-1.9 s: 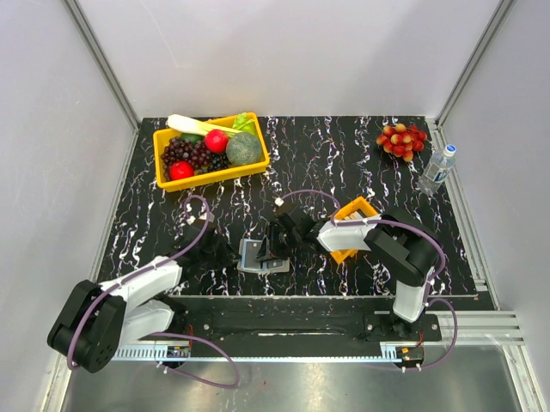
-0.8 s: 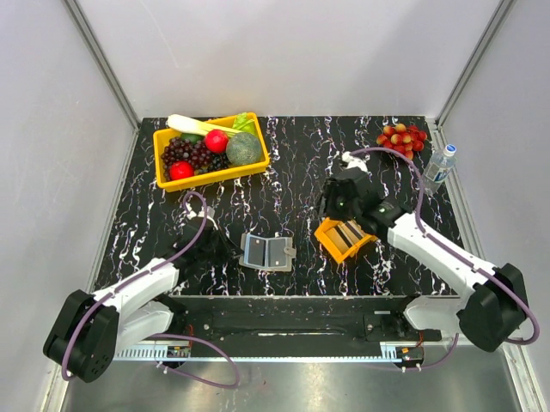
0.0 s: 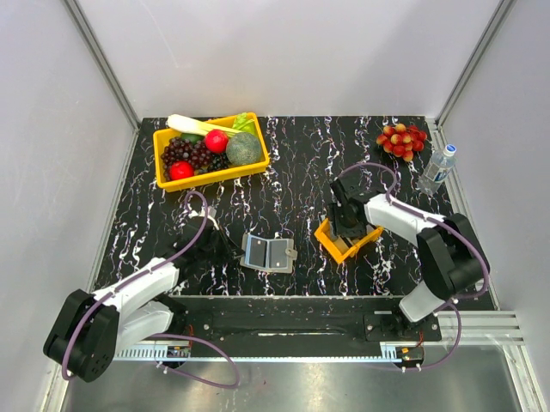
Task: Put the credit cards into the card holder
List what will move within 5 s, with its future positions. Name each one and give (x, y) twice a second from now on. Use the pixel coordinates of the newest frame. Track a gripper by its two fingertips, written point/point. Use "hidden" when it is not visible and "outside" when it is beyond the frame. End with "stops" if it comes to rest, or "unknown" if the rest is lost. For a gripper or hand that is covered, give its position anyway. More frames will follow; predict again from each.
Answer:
small orange bin: (348, 233) (349, 232) (342, 234) (342, 234) (342, 234) (339, 234) (336, 234) (334, 235) (336, 233) stops
gold credit card with black stripe: (340, 241) (338, 240) (328, 237) (327, 237) (329, 238) (325, 237) (320, 236) hidden hidden hidden (255, 244)
right gripper: (334, 236)/(350, 243) (341, 234)/(350, 238) (334, 233)/(341, 235) (326, 233)/(334, 234) (321, 234)/(329, 235) (318, 233)/(325, 234) (316, 231)/(321, 233) (279, 234)/(283, 236) (256, 240)/(259, 242) stops

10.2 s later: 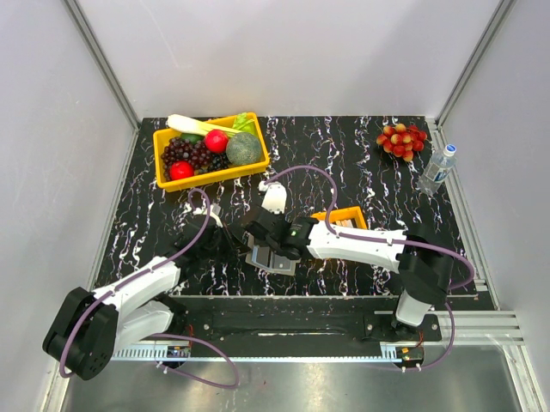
gold credit card with black stripe: hidden hidden hidden hidden hidden hidden hidden (275, 243) (272, 252) (269, 255) (266, 256)
right gripper: (255, 244)/(259, 245) (255, 245)/(258, 247) (254, 245)/(258, 247) (255, 245)/(258, 246) (255, 245)/(259, 247) (261, 246)/(264, 247) (269, 243)/(272, 245) (277, 243)/(280, 246) (275, 250)/(279, 252) (273, 252)/(276, 255) (270, 253)/(274, 255)

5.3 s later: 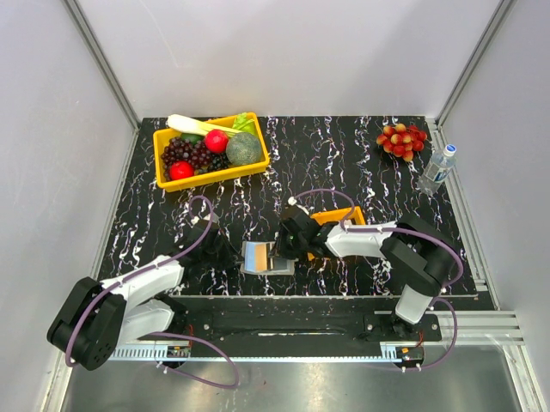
gold credit card with black stripe: (265, 257) (262, 258) (262, 258) (263, 258) (262, 257) (258, 255) (256, 254) (257, 254) (256, 256) (253, 252) (253, 250)
right gripper: (269, 254)/(272, 256) (266, 256)/(270, 258) (265, 257)/(276, 258) (261, 258)/(274, 260) (257, 260)/(270, 261) (253, 259)/(266, 261) (253, 258)/(266, 259) (252, 250)/(265, 252) (262, 246)/(274, 249) (274, 247)/(282, 251) (279, 251)/(286, 254)

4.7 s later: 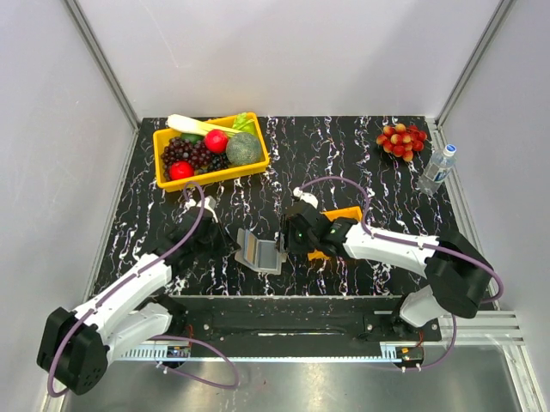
grey card holder: (260, 253) (263, 257) (268, 260) stops
left gripper: (239, 250)/(241, 247) (245, 251)/(247, 249) (257, 253)/(259, 250) (268, 259)/(271, 257) (271, 261)/(274, 259) (264, 261)/(268, 259) (261, 262)/(267, 260) (259, 262)/(264, 259) stops
right gripper: (278, 248)/(284, 252) (280, 252)/(287, 256) (284, 255)/(290, 257) (288, 249)/(296, 254) (289, 252)/(295, 255) (284, 254)/(290, 257) (282, 253)/(288, 257) (284, 256)/(294, 265) (288, 259)/(301, 276) (283, 267)/(300, 279) (282, 265)/(299, 277)

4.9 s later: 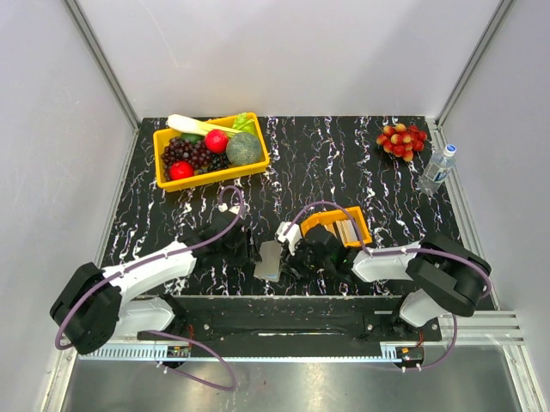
grey card holder: (269, 261) (269, 261) (273, 262) (273, 262) (275, 262) (280, 263) (280, 262) (282, 264) stops
left gripper: (256, 262)/(261, 258) (260, 264)/(266, 261) (262, 264)/(268, 261) (261, 264)/(267, 261) (261, 264)/(266, 261) (260, 264)/(264, 260) (269, 260)/(274, 257) (274, 263)/(281, 260) (276, 264)/(283, 262) stops

